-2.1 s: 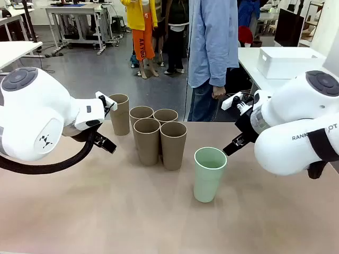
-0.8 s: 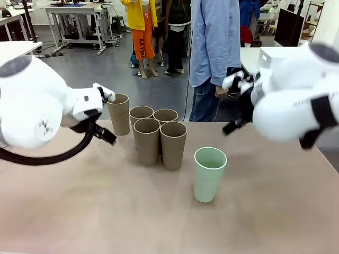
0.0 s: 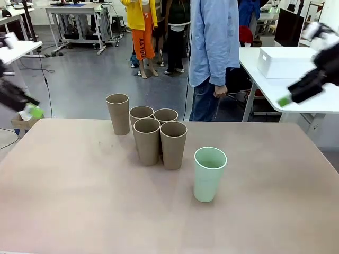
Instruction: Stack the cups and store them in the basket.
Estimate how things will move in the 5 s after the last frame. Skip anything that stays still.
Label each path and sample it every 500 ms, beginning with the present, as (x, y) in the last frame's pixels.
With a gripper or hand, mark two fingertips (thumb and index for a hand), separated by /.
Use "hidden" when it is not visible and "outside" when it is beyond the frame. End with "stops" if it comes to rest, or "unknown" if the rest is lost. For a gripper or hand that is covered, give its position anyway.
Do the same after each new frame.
hand on the left: (226, 95)/(222, 97) (226, 95)/(222, 97) (226, 96)/(222, 97) (226, 96)/(223, 97) (227, 95)/(224, 97) (204, 94)/(200, 96) (178, 102)/(174, 103) (151, 106)/(148, 108) (136, 109)/(133, 111) (134, 110)/(131, 112) (138, 112)/(134, 115)
hand on the right: outside outside outside outside outside outside (217, 91)/(219, 92) (205, 102)/(208, 103) (197, 110)/(200, 111) (199, 111)/(202, 112) (202, 112)/(206, 114)
robot's left gripper: (36, 118)/(35, 107) outside/(1, 118) (0, 123)/(2, 105) (12, 119)/(12, 101) (8, 120)/(9, 103) stops
robot's right gripper: (291, 94)/(282, 106) (325, 104)/(321, 119) (325, 104)/(321, 120) stops

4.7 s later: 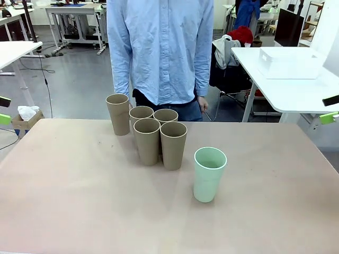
hand on the left: (132, 110)/(128, 113) (141, 114)/(138, 117) (139, 109)/(136, 112) (138, 108)/(135, 111) (139, 108)/(135, 111) stops
hand on the right: (202, 111)/(204, 112) (203, 113)/(207, 115) (198, 117)/(202, 119) (196, 116)/(199, 118) (196, 114)/(199, 116) stops
robot's left gripper: (8, 120)/(9, 103) (8, 120)/(9, 103) (8, 120)/(9, 103) (45, 115)/(51, 102) (61, 126)/(71, 112) (65, 128)/(75, 115) (71, 122)/(79, 110) (88, 124)/(96, 113) (94, 125)/(100, 115) (99, 122)/(105, 113) (104, 119)/(108, 110)
robot's right gripper: (322, 105)/(319, 120) (322, 105)/(319, 120) (322, 105)/(319, 120) (278, 117)/(280, 131) (246, 135)/(253, 151) (243, 144)/(250, 160) (237, 151)/(244, 167) (226, 162)/(233, 180) (219, 166)/(226, 185) (217, 164)/(223, 183) (213, 165)/(219, 183)

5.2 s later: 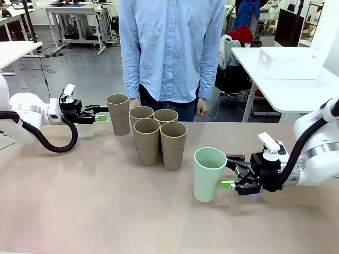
mint green cup: (209, 174) (208, 174) (206, 176) (205, 177) (204, 178) (203, 178) (202, 178) (203, 177) (209, 168) (235, 136) (269, 128)
brown cup: (119, 114) (120, 114) (121, 114) (122, 114) (123, 114) (123, 114) (123, 115) (122, 115) (114, 112) (80, 104) (69, 116)
robot's left gripper: (107, 119)/(110, 109) (112, 119)/(115, 110) (118, 121)/(121, 111) (123, 122)/(126, 112) (127, 123)/(129, 114) (126, 123)/(129, 113) (129, 120)/(131, 115) (127, 122)/(129, 114) (116, 116)/(120, 108) (80, 111)/(88, 101) (71, 129)/(80, 116)
robot's right gripper: (211, 166)/(218, 184) (206, 169)/(213, 187) (202, 170)/(209, 188) (196, 171)/(202, 190) (193, 174)/(198, 192) (192, 174)/(197, 192) (189, 177)/(192, 186) (191, 174)/(196, 190) (196, 161)/(200, 177) (223, 128)/(228, 141) (257, 124)/(266, 139)

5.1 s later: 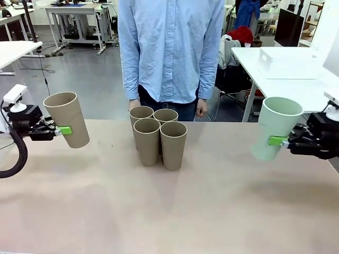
mint green cup: (276, 128) (285, 132) stops
brown cup: (142, 128) (142, 128) (142, 128) (142, 128) (142, 128) (142, 128) (117, 107) (86, 82) (55, 56) (53, 79) (57, 100)
brown cup: (166, 131) (166, 131) (166, 131) (166, 131) (166, 131) (166, 131) (200, 114) (242, 94) (284, 73) (293, 96) (291, 117)
hand on the left: (140, 109)/(136, 113) (140, 110)/(136, 113) (140, 110)/(136, 113) (139, 110)/(135, 113) (142, 98)/(135, 98) (148, 106)/(135, 110) (128, 89)/(109, 85) (101, 66)/(75, 51) (74, 43)/(41, 16) (72, 63)/(29, 43) (88, 86)/(48, 81)
hand on the right: (197, 115)/(200, 117) (198, 115)/(201, 117) (198, 115)/(201, 117) (198, 115)/(201, 117) (186, 101)/(189, 104) (163, 106)/(173, 109) (187, 92)/(207, 84) (223, 72)/(254, 51) (260, 53)/(300, 17) (271, 75)/(318, 49) (252, 96)/(293, 87)
robot's right gripper: (261, 125)/(270, 140) (266, 129)/(277, 144) stops

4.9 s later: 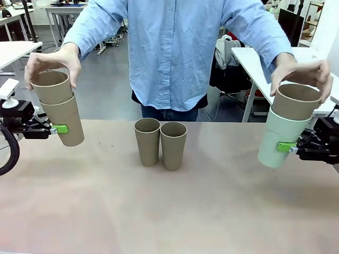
brown cup: (148, 141) (148, 141) (147, 132) (110, 67) (54, 19) (44, 37) (38, 56) (48, 77) (51, 85) stops
brown cup: (173, 145) (173, 145) (177, 138) (232, 81) (296, 43) (296, 74) (296, 100) stops
hand on the left: (74, 87)/(29, 86) (142, 79)/(125, 58) (155, 111)/(145, 118) (153, 80)/(141, 86) outside outside (54, 30)/(11, 25) (80, 27)/(60, 21) (111, 54)/(104, 58) (135, 104)/(132, 106) (136, 116)/(133, 117)
hand on the right: (272, 95)/(323, 82) (170, 97)/(174, 107) (169, 123)/(176, 133) (220, 58)/(242, 64) (275, 18)/(322, 11) (277, 51)/(325, 39) (275, 73)/(319, 58) (264, 47)/(280, 46) (239, 63)/(242, 68) (204, 107)/(208, 109) (196, 114)/(200, 116)

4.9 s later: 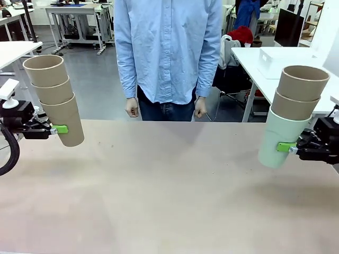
hand on the left: (137, 115)/(134, 116) (133, 118)/(130, 119) (134, 119)/(131, 120) (129, 117)/(126, 119) (135, 118)/(132, 119) (145, 119)/(141, 121) (181, 112)/(177, 114) (207, 105)/(203, 107) (222, 98)/(218, 100) (245, 88)/(243, 91) (298, 59)/(301, 57)
hand on the right: (196, 115)/(199, 117) (198, 110)/(201, 112) (200, 113)/(204, 115) (196, 113)/(199, 115) (197, 106)/(200, 108) (200, 98)/(202, 100) outside outside outside outside (264, 50)/(262, 58)

